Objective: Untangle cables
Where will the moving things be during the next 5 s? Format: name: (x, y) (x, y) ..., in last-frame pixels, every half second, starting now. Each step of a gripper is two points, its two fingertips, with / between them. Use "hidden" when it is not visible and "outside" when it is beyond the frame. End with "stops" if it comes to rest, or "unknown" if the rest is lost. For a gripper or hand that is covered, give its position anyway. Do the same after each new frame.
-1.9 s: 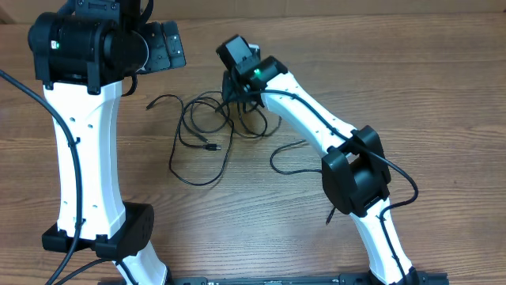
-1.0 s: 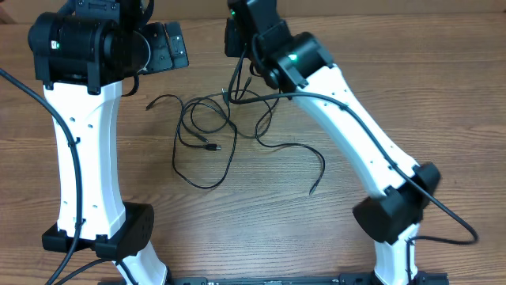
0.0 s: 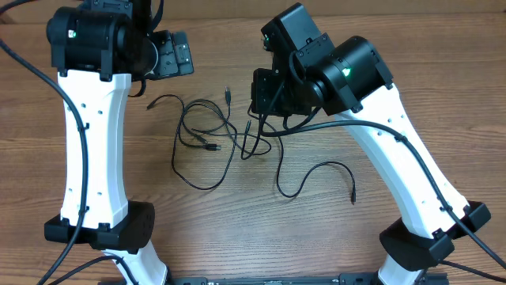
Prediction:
black cable with silver tips: (304, 150) (312, 136) (336, 110) (360, 84) (387, 64) (427, 65) (466, 66) (485, 63) (477, 57) (475, 53) (474, 51)
thin kinked black USB cable: (228, 128) (234, 131) (236, 139) (238, 148) (240, 154) stops
robot's left gripper: (134, 72)/(183, 61) (135, 69)/(184, 59) (139, 70)/(187, 59) (140, 73)/(187, 65) (143, 69)/(184, 63) (145, 67)/(186, 61) (150, 59)/(190, 54) (161, 60)/(203, 54) (167, 60)/(208, 54) (174, 59)/(215, 55) (175, 60)/(215, 55)
robot's right gripper: (258, 105)/(258, 105) (289, 111)/(289, 111) (314, 145)/(314, 145) outside outside outside outside outside outside outside outside

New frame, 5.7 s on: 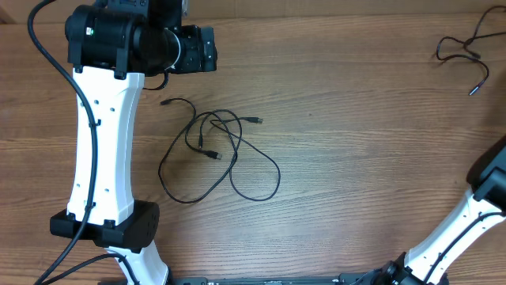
robot's right gripper: outside (494, 45)/(494, 45) (480, 59)/(480, 62) (478, 18)/(471, 48) (466, 36)/(450, 68) (465, 36)/(444, 68) (474, 9)/(472, 16) (415, 22)/(415, 22) (428, 27)/(428, 27) (415, 45)/(415, 45) (414, 48)/(414, 48)

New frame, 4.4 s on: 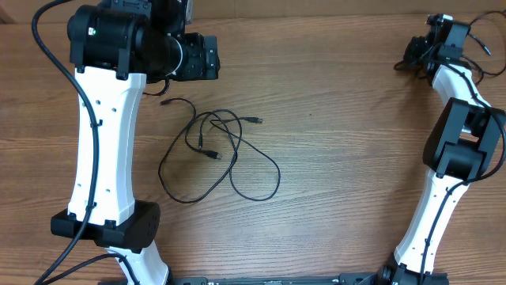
robot's left gripper: (177, 69)/(218, 64) (178, 67)/(217, 63) (179, 65)/(217, 61) (179, 65)/(216, 61) (179, 65)/(216, 61) (180, 60)/(217, 56) (180, 66)/(214, 63) (175, 63)/(208, 60) (165, 57)/(203, 52) (158, 52)/(197, 45) (133, 50)/(165, 37)
robot's right gripper: (415, 44)/(415, 44) (414, 48)/(414, 48) (428, 50)/(428, 50) (452, 56)/(452, 56) (466, 60)/(466, 60) (441, 59)/(441, 59) (418, 37)/(418, 37) (347, 55)/(347, 55) (275, 94)/(275, 94) (245, 127)/(246, 124) (231, 137)/(239, 124)

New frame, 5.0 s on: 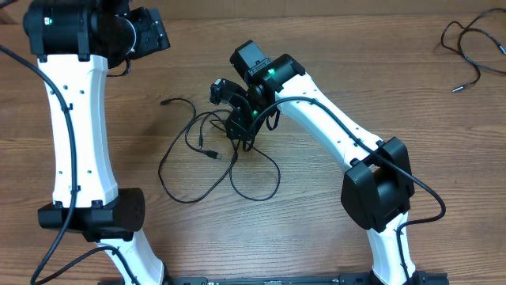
thin kinked black USB cable: (240, 154) (240, 154) (239, 152) (238, 147) (232, 119) (225, 91) (275, 79) (325, 67) (335, 67) stops
black USB cable: (198, 150) (198, 150) (198, 150) (198, 150) (197, 140) (195, 130) (222, 142) (249, 155) stops
robot's left gripper: (133, 50)/(165, 37) (129, 51)/(168, 37) (127, 52)/(167, 38) (128, 58)/(166, 45) (123, 59)/(163, 47) (121, 59)/(164, 46) (132, 57)/(175, 42) (189, 48)/(230, 47) (216, 85)/(253, 77) (263, 112)/(293, 102) (279, 116)/(279, 116)
robot's right gripper: (231, 137)/(239, 124) (228, 135)/(235, 123) (231, 136)/(231, 136) (227, 123)/(227, 123) (241, 33)/(241, 33) outside outside outside outside outside outside

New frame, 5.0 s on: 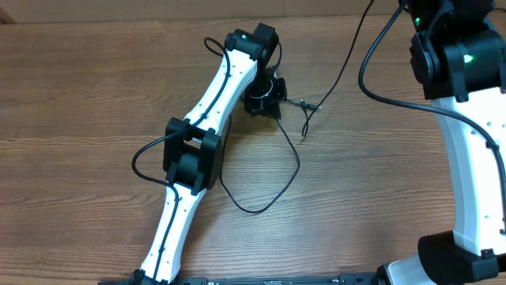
thin kinked black USB cable: (335, 67) (345, 73) (342, 95) (332, 98) (330, 98) (330, 98) (329, 98) (326, 88) (336, 56) (337, 38) (383, 46)
black USB cable: (251, 154) (226, 147) (217, 145) stops
robot's left gripper: (279, 116)/(279, 116) (223, 110)/(223, 110) (208, 112)/(222, 106) (202, 97)/(235, 83) (199, 65)/(234, 50) (203, 64)/(239, 52) (206, 64)/(242, 54) (214, 66)/(251, 57) (214, 65)/(250, 58) stops
robot's right gripper: outside outside outside outside (352, 23)/(393, 42) (345, 78)/(369, 108) (333, 108)/(352, 134) (341, 105)/(341, 105) (348, 38)/(348, 38) outside outside

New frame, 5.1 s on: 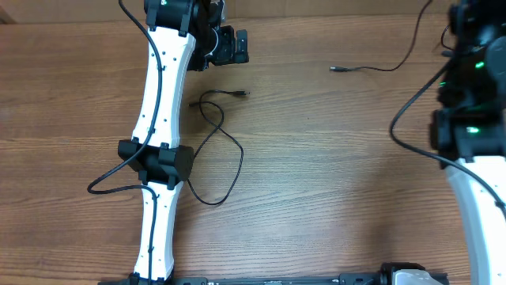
thin kinked black USB cable: (395, 49) (468, 108) hidden (501, 131) (500, 137) (501, 139) (501, 141) (501, 145) (501, 152) (492, 126) (488, 129)
robot's left gripper: (210, 64)/(247, 58) (214, 65)/(251, 59) (214, 64)/(251, 60) (215, 64)/(253, 61) (222, 66)/(260, 64) (222, 66)/(260, 64) (223, 66)/(260, 64) (233, 68)/(271, 68) stops

